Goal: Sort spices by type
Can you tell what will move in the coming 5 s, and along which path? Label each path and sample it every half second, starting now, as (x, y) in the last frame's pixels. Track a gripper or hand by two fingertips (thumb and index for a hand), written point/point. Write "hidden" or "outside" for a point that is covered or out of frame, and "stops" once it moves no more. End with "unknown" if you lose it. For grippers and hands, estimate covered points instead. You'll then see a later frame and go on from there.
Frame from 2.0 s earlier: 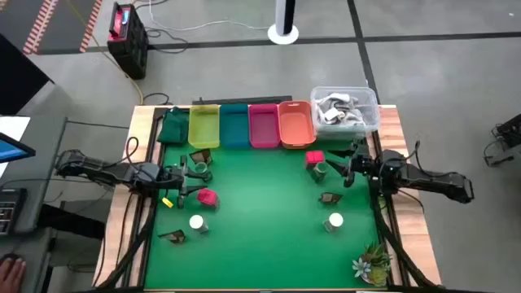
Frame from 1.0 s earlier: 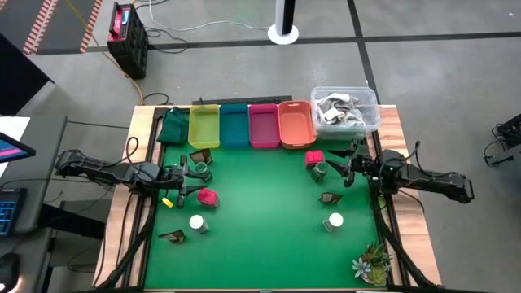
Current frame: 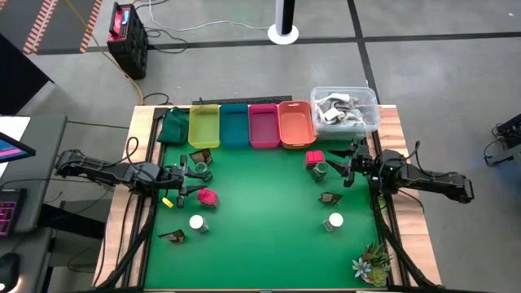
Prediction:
brown spice packet: (201, 157) (201, 157) (201, 157) (201, 157) (201, 157) (201, 157) (201, 157) (201, 157) (204, 153) (208, 144) (204, 125)
robot's left gripper: (208, 179)/(207, 187) (207, 175)/(207, 182) (206, 169)/(207, 177) (193, 147)/(195, 153) (194, 142)/(197, 148) (193, 142)/(198, 150) (201, 148)/(205, 157) (201, 148)/(205, 156) (204, 154)/(204, 155) (209, 139)/(209, 139) (205, 119)/(205, 119)
robot's right gripper: (326, 160)/(328, 151) (326, 160)/(328, 151) (326, 160)/(328, 151) (327, 159)/(328, 149) (327, 157)/(330, 147) (325, 152)/(328, 141) (318, 160)/(320, 148) (318, 160)/(320, 148) (318, 160)/(320, 148) (317, 160)/(319, 149) (311, 161)/(313, 149)

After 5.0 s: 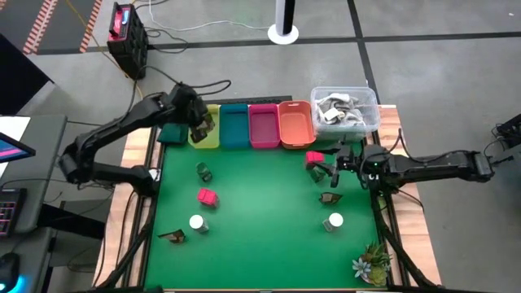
green-lidded spice jar: (204, 172) (204, 172) (204, 172) (204, 172) (204, 172) (204, 172) (204, 172) (204, 172) (219, 165) (230, 140) (234, 118)
robot's left gripper: (205, 119)/(205, 119) (203, 116)/(203, 116) (203, 113)/(204, 115) (196, 99)/(201, 106) (210, 129)/(213, 137) (208, 159)/(210, 168) (202, 157)/(207, 171) (202, 165)/(206, 177) (211, 162)/(214, 170) (237, 129)/(239, 139) (232, 108)/(236, 115)
robot's right gripper: (311, 161)/(313, 149) (311, 160)/(313, 149) (311, 162)/(313, 150) (311, 162)/(313, 150) (310, 158)/(313, 146) (307, 156)/(310, 144) (307, 155)/(310, 143) (306, 156)/(309, 144) (304, 153)/(308, 141) (300, 156)/(304, 144) (300, 157)/(303, 145)

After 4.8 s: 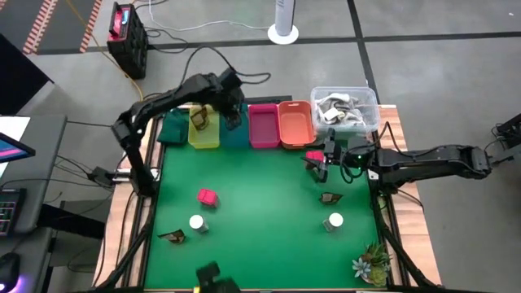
white-lidded spice jar: (199, 224) (199, 224) (199, 224) (199, 224) (199, 224) (199, 224) (199, 224) (199, 224) hidden hidden (225, 225)
robot's left gripper: (232, 111)/(236, 119) (233, 114)/(237, 121) (233, 114)/(238, 122) (231, 112)/(237, 122) (234, 106)/(239, 118) (242, 141)/(241, 157) (219, 179)/(218, 196) (207, 200)/(210, 217) (198, 210)/(204, 225) (195, 215)/(200, 229) (206, 221)/(208, 231)
robot's right gripper: (300, 157)/(303, 146) (300, 157)/(303, 145) (300, 157)/(303, 145) (300, 157)/(303, 145) (300, 157)/(303, 146) (302, 158)/(304, 146) (302, 158)/(305, 147) (301, 152)/(304, 140) (303, 137)/(307, 125) stops

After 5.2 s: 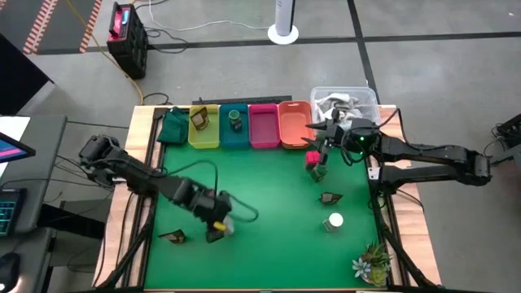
white-lidded spice jar: (225, 225) (248, 164) (265, 127) (264, 118) stops
red-lidded spice container: hidden (208, 198) (208, 198) (208, 198) (208, 198) (208, 198) (208, 198) hidden hidden (212, 204) (216, 205)
robot's left gripper: (222, 218)/(224, 228) (246, 160)/(248, 169) (261, 121)/(263, 130) (261, 113)/(263, 121) (260, 113)/(263, 123) (254, 108)/(256, 121) (235, 151)/(234, 165) (207, 188)/(205, 204) (203, 190)/(201, 206) (208, 191)/(206, 204) (210, 195)/(209, 207)
robot's right gripper: (301, 138)/(305, 125) (296, 150)/(299, 138) (301, 158)/(303, 146) (301, 159)/(304, 147) (301, 158)/(303, 147) (303, 161)/(306, 149) (305, 158)/(308, 147) (301, 154)/(305, 143) stops

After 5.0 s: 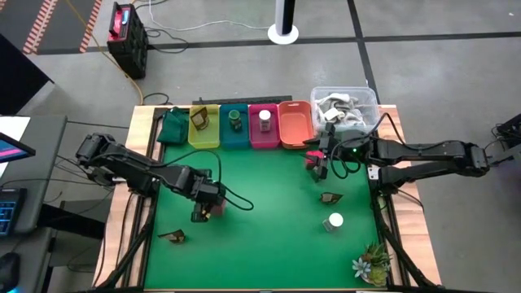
red-lidded spice container: (216, 205) (217, 207) (218, 208) (228, 209) (243, 206) (269, 190) (278, 185) (279, 185) (279, 185) hidden hidden
robot's left gripper: (210, 195)/(209, 207) (208, 197)/(207, 209) (210, 199)/(208, 211) (223, 199)/(222, 212) (240, 198)/(240, 210) (264, 181)/(264, 193) (265, 165)/(266, 177) (250, 152)/(252, 164) (235, 128)/(240, 141) (230, 131)/(234, 144) (229, 130)/(234, 143)
robot's right gripper: (300, 154)/(302, 142) (300, 154)/(302, 142) (299, 154)/(302, 142) (299, 153)/(302, 141) (299, 154)/(302, 142) (299, 154)/(301, 142) (297, 159)/(299, 147) (282, 177)/(284, 164) (272, 186)/(280, 168) (272, 189)/(283, 174) (277, 189)/(283, 178)

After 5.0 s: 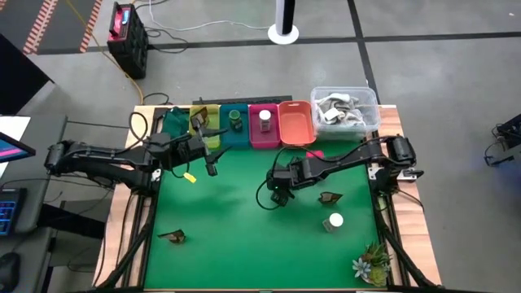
hand on the right: outside outside outside outside (316, 291)/(322, 280) (318, 291)/(322, 276) (321, 291)/(322, 269) (323, 291)/(323, 263) (317, 291)/(321, 269) outside outside
robot's right gripper: (277, 189)/(283, 178) (279, 167)/(283, 155) (291, 117)/(300, 109) (284, 115)/(293, 109) (287, 118)/(293, 109) (291, 122)/(290, 111) (290, 121)/(289, 111) (292, 125)/(291, 112) (294, 124)/(293, 108) (298, 154)/(295, 137) (307, 163)/(305, 146)

